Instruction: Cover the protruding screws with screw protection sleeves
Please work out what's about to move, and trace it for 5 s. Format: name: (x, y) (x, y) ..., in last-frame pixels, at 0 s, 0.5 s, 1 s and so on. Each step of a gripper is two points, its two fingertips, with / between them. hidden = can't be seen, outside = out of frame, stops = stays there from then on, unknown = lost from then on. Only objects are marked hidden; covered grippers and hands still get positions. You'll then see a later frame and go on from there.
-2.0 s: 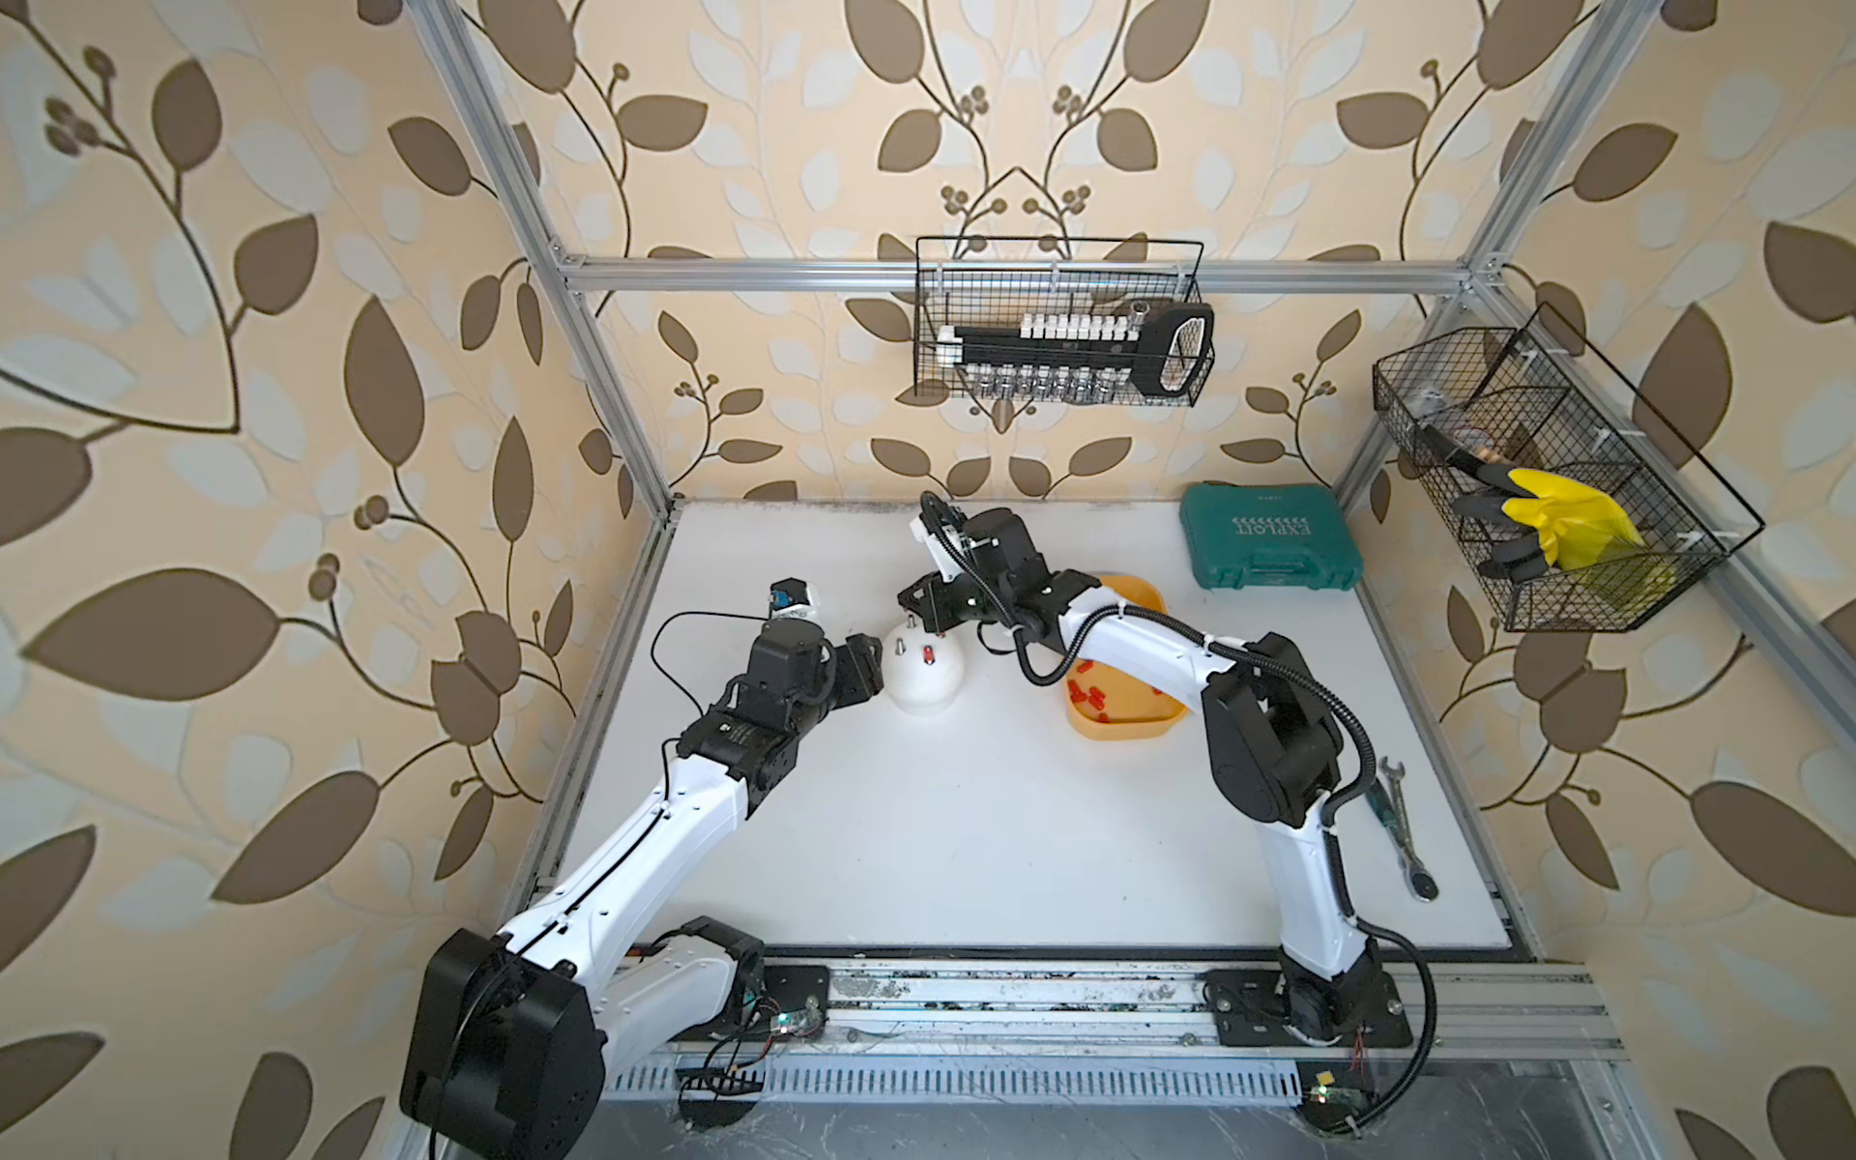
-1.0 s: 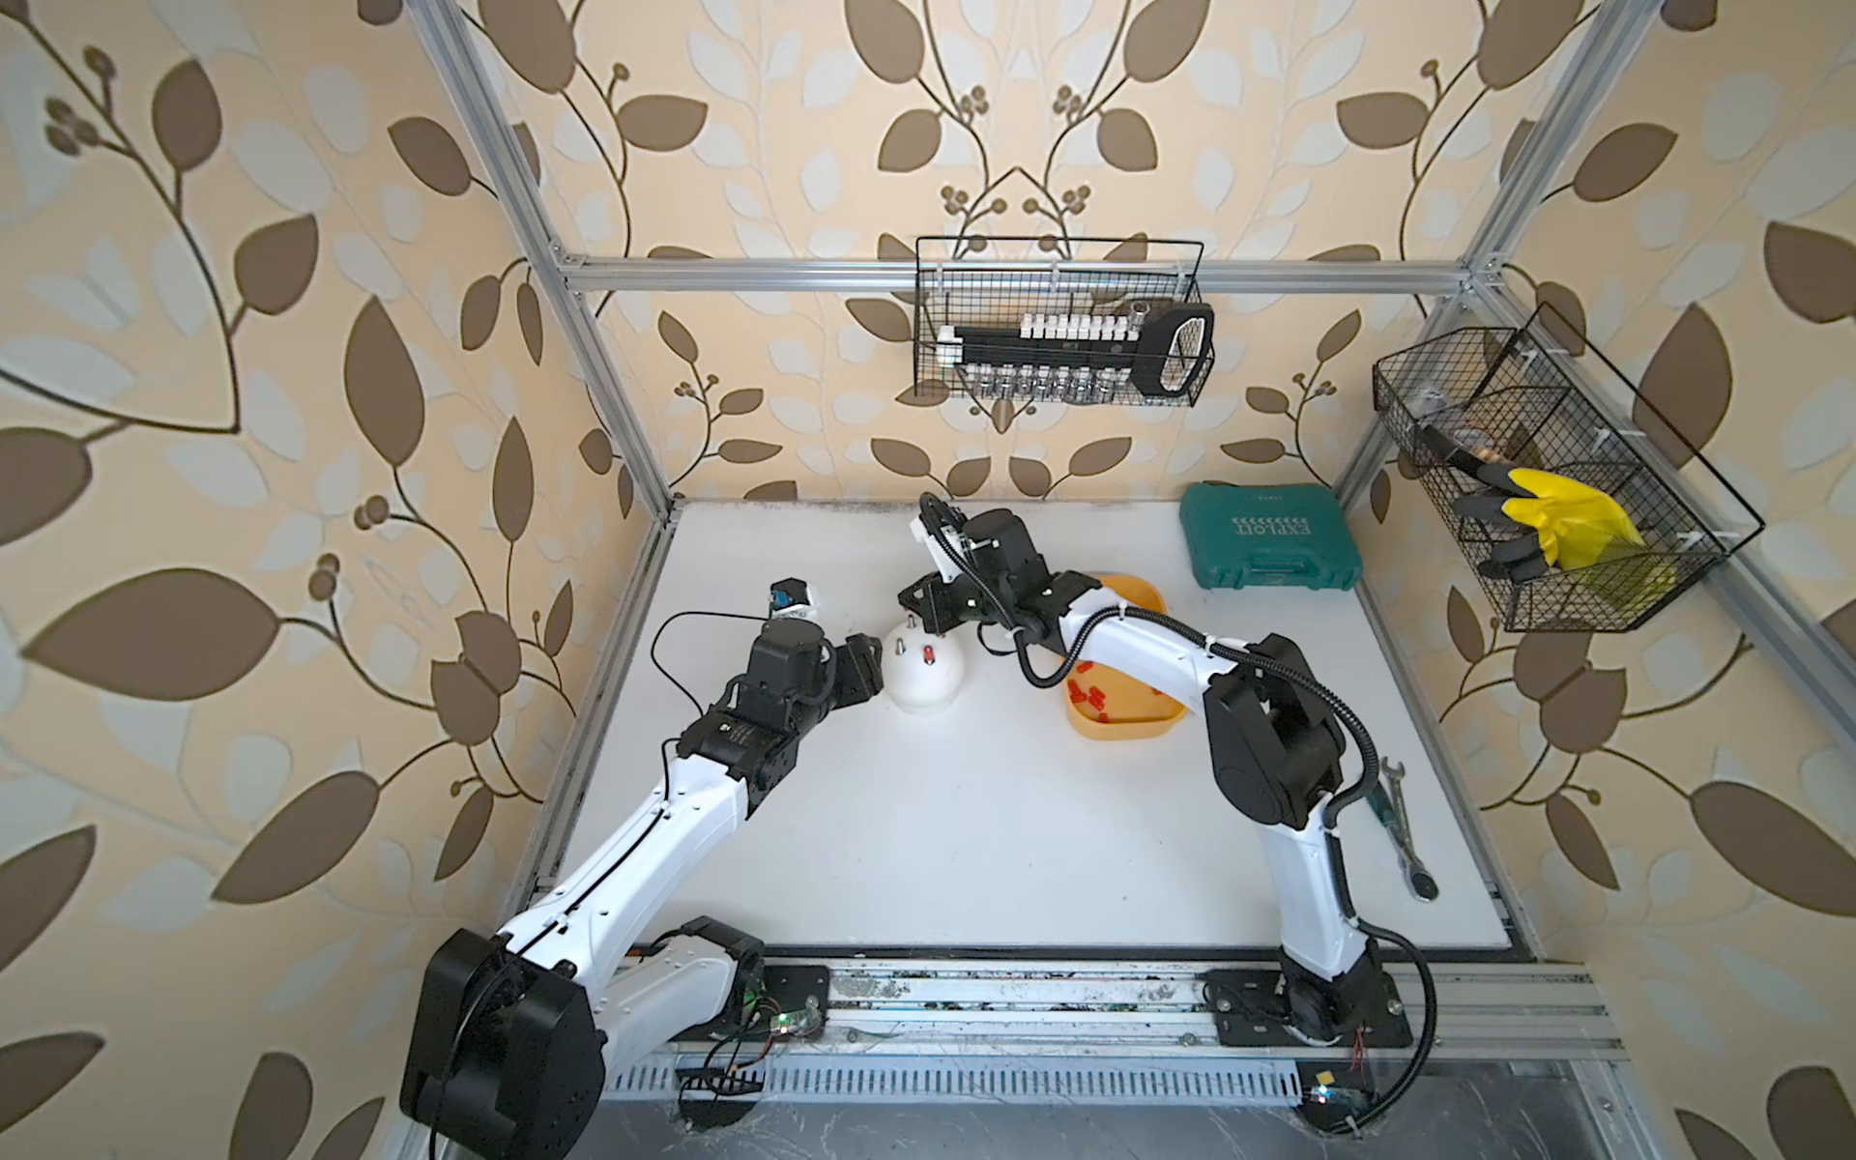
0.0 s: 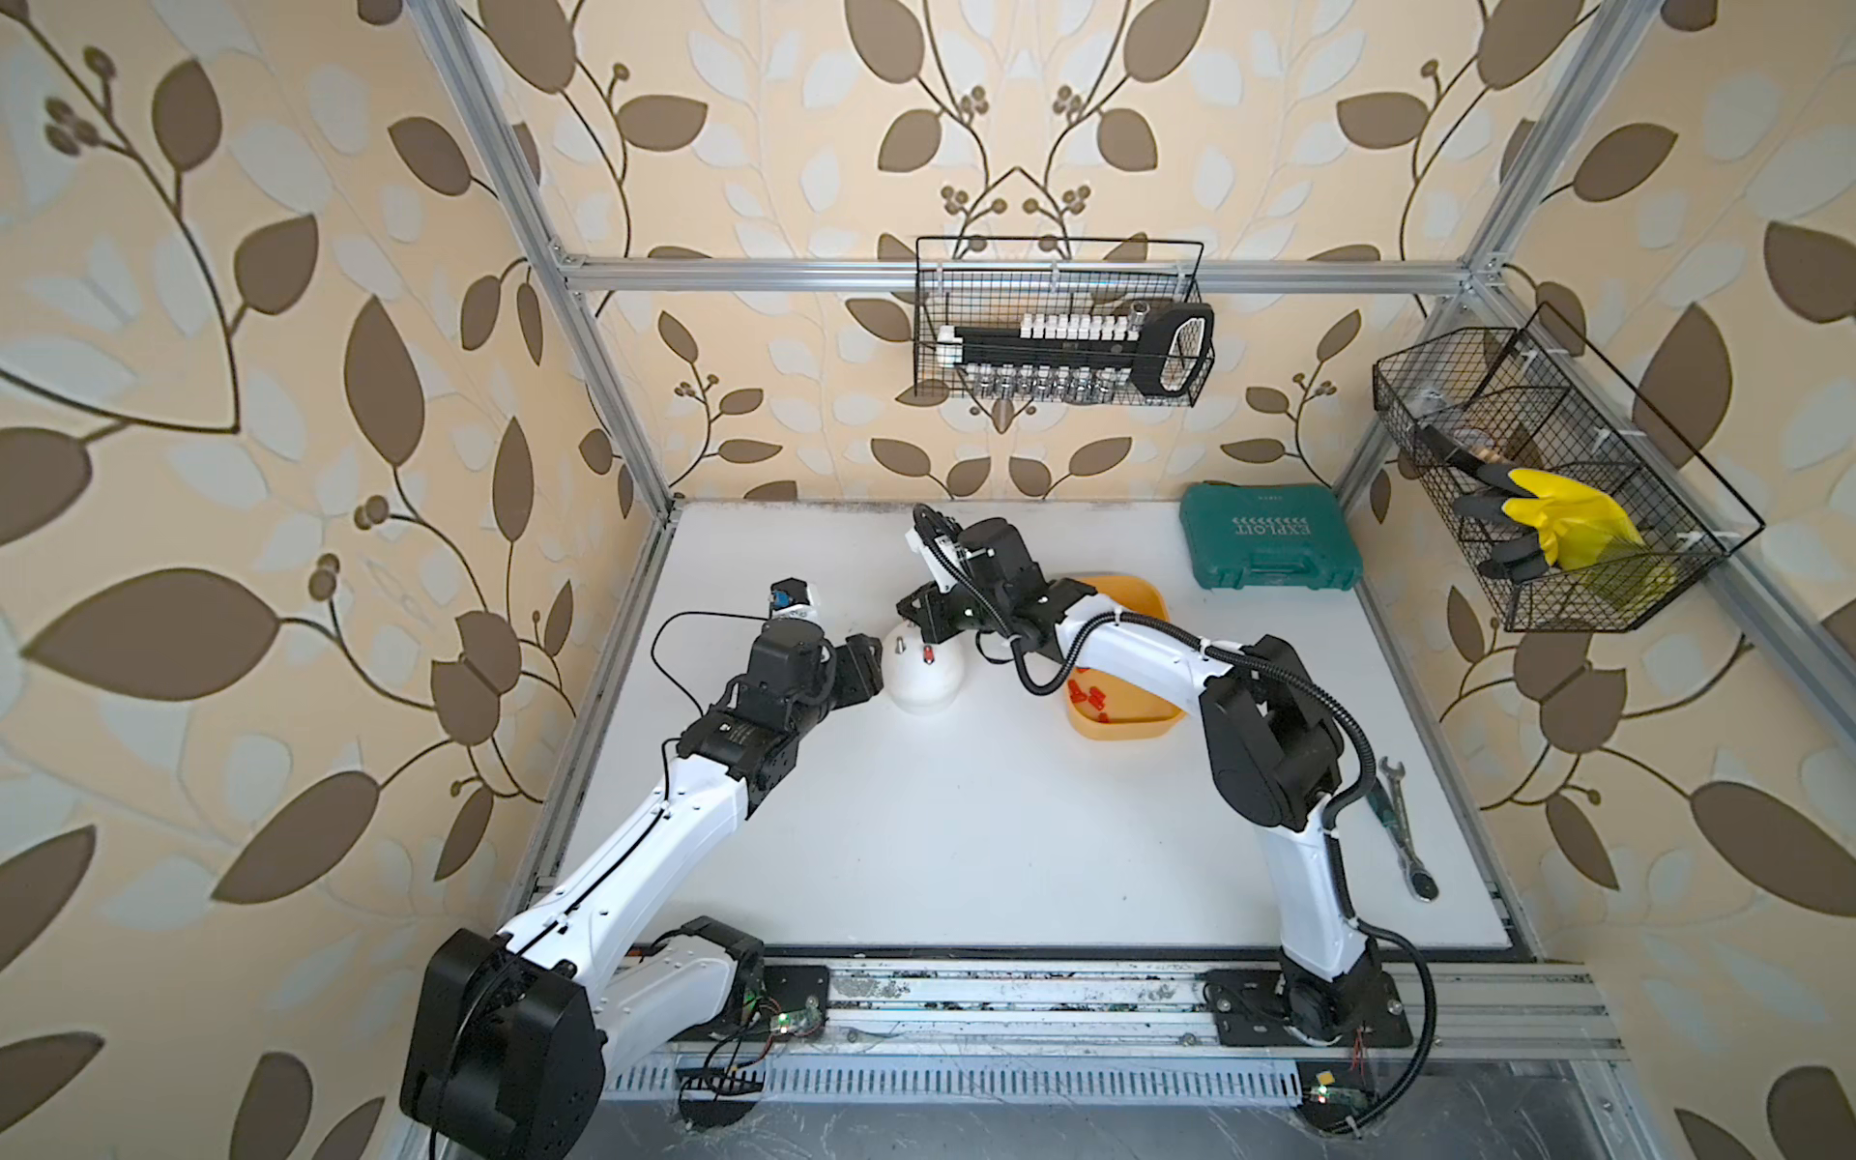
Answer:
robot's right gripper: (900, 607)/(903, 606) (901, 606)/(903, 605) (899, 598)/(902, 597) (900, 597)/(902, 596) (905, 603)/(906, 602) (907, 606)/(909, 604) (918, 614)/(920, 613) (934, 612)/(935, 611) (945, 615)/(946, 615) stops

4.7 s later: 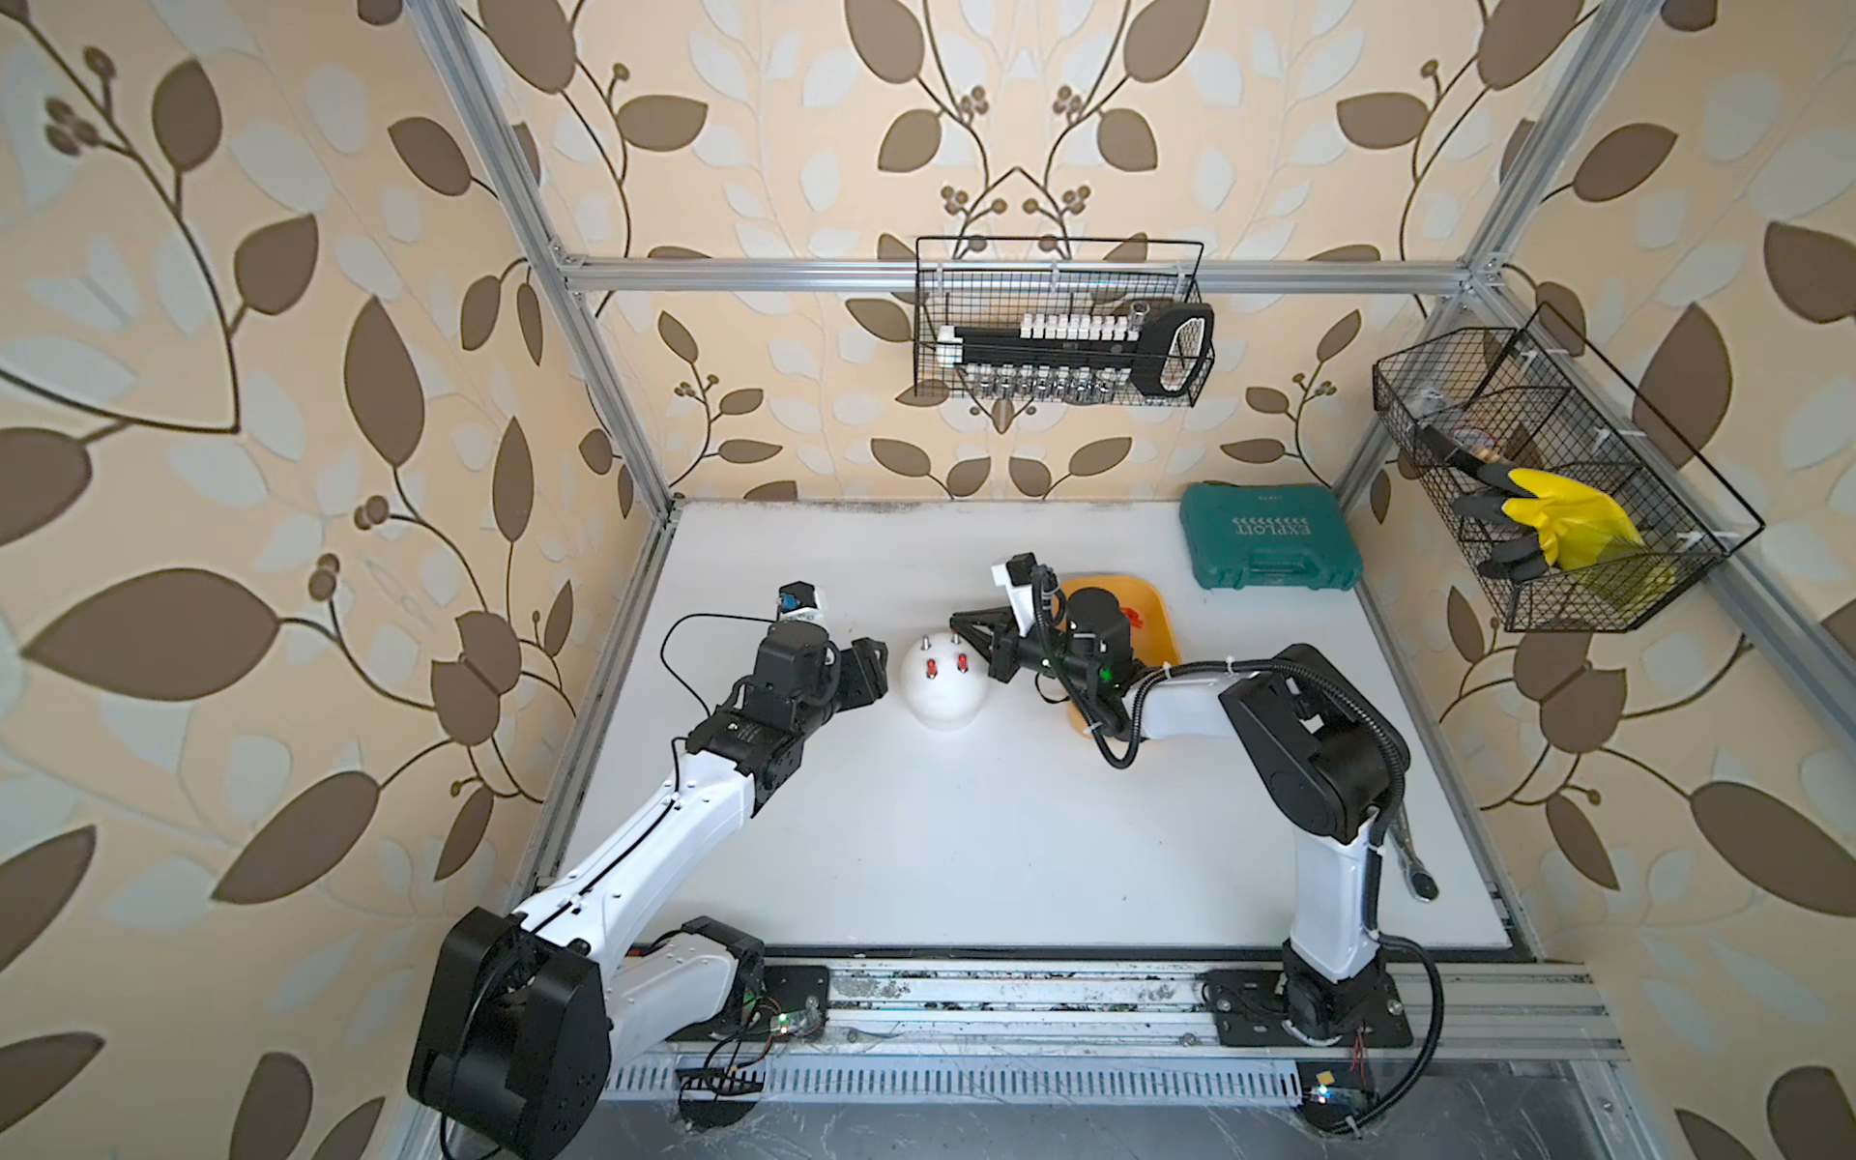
robot's left gripper: (841, 660)/(884, 649) (840, 661)/(883, 650) (840, 661)/(884, 650) (853, 643)/(897, 634) (856, 644)/(900, 636) (855, 636)/(900, 628) (1008, 583)/(1054, 595) (1001, 640)/(1045, 653) (993, 649)/(1037, 663) (988, 649)/(1033, 663) (972, 644)/(1019, 655)
robot's right gripper: (952, 623)/(954, 622) (955, 636)/(961, 631) (960, 635)/(972, 623) (954, 579)/(972, 571) (940, 629)/(959, 624) (944, 601)/(967, 596) (1104, 597)/(1121, 601) (1091, 669)/(1108, 673) (1079, 672)/(1090, 675) (1085, 654)/(1090, 656) (1084, 643)/(1097, 646)

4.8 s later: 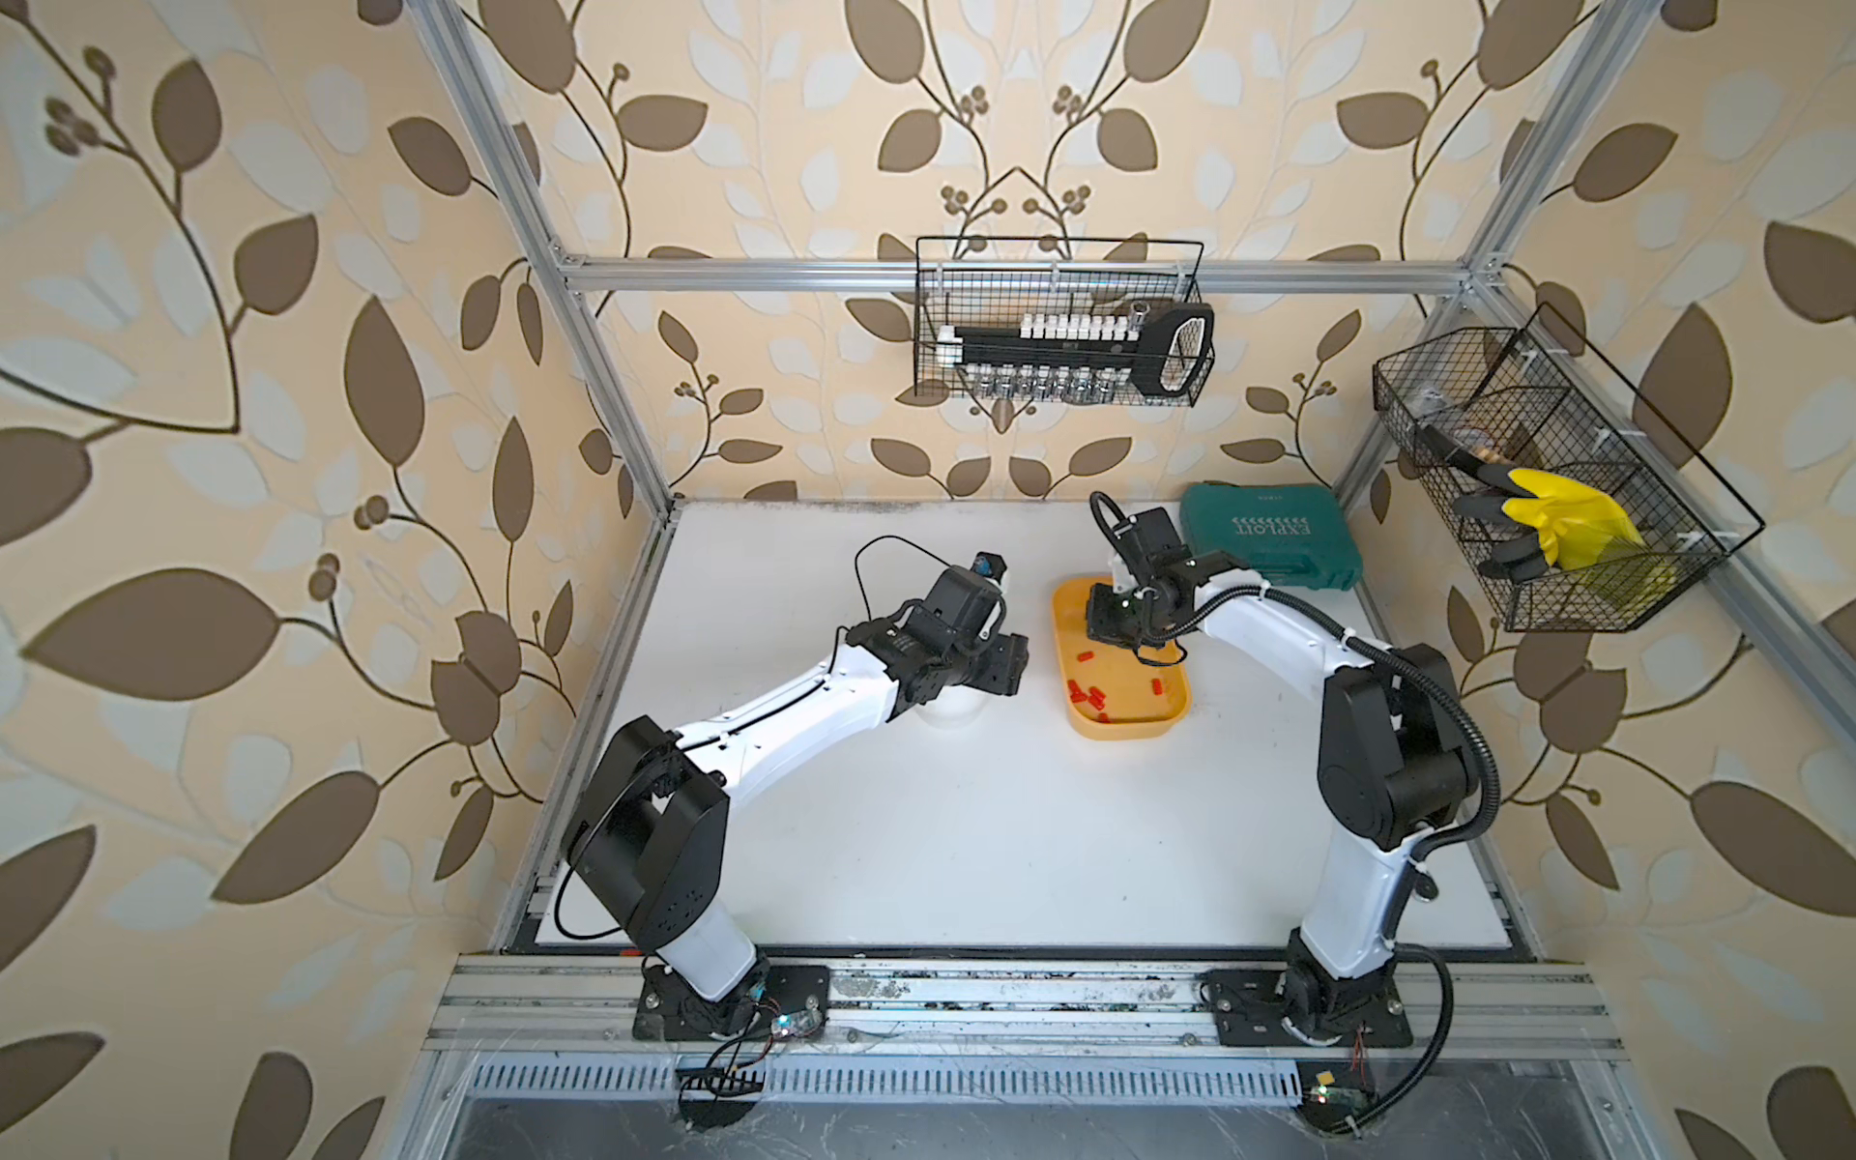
red screw sleeve: hidden hidden hidden hidden hidden hidden hidden hidden (1022, 581) (966, 610) (944, 616)
robot's left gripper: (976, 646)/(1024, 658) (970, 642)/(1018, 654) (960, 640)/(1009, 653) (940, 638)/(990, 650) (939, 642)/(988, 655) (936, 646)/(986, 658) (936, 646)/(986, 658) (942, 645)/(991, 657) (920, 626)/(958, 628) (894, 620)/(924, 618) (893, 616)/(915, 611)
robot's right gripper: (1089, 631)/(1096, 633) (1065, 646)/(1083, 642) (1075, 622)/(1086, 605) (1082, 650)/(1085, 629) (1080, 668)/(1081, 647) (1072, 656)/(1072, 644) (1075, 640)/(1075, 638) (1077, 579)/(1080, 578) (1018, 573)/(1019, 574) (965, 596)/(967, 597) (941, 599)/(944, 598)

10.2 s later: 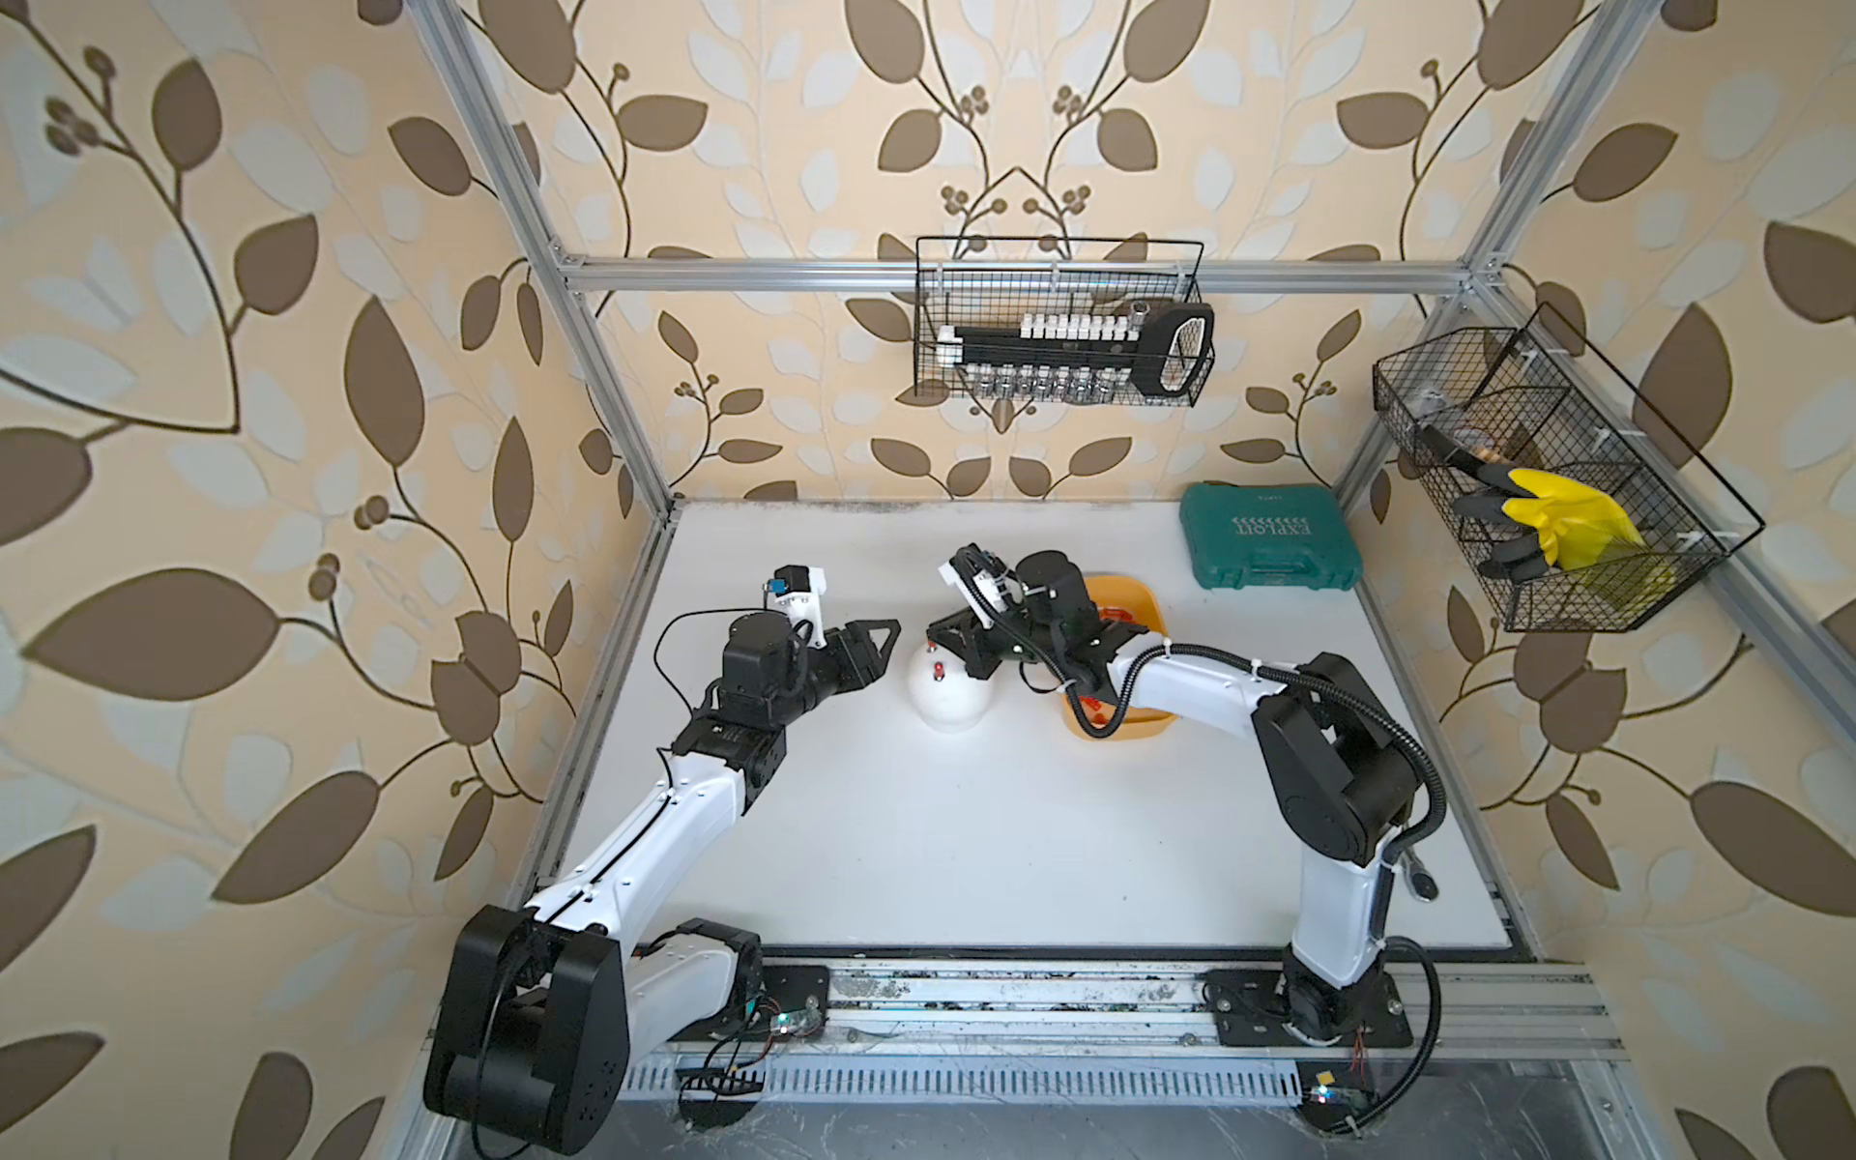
robot's left gripper: (868, 634)/(896, 626) (871, 633)/(901, 623) (915, 649)/(950, 644) (903, 638)/(941, 632) (903, 642)/(940, 635) (899, 650)/(936, 642) (890, 643)/(928, 634) (871, 647)/(915, 636) (752, 643)/(827, 626) (723, 694)/(795, 681) (749, 700)/(819, 697)
robot's right gripper: (929, 634)/(931, 631) (930, 628)/(944, 614) (1009, 586)/(1034, 572) (1011, 611)/(1035, 597) (1010, 610)/(1034, 596) (1009, 611)/(1032, 597) (1007, 613)/(1030, 599) (1015, 611)/(1042, 597) (1182, 611)/(1230, 608) (1225, 655)/(1281, 659) (1203, 675)/(1278, 678)

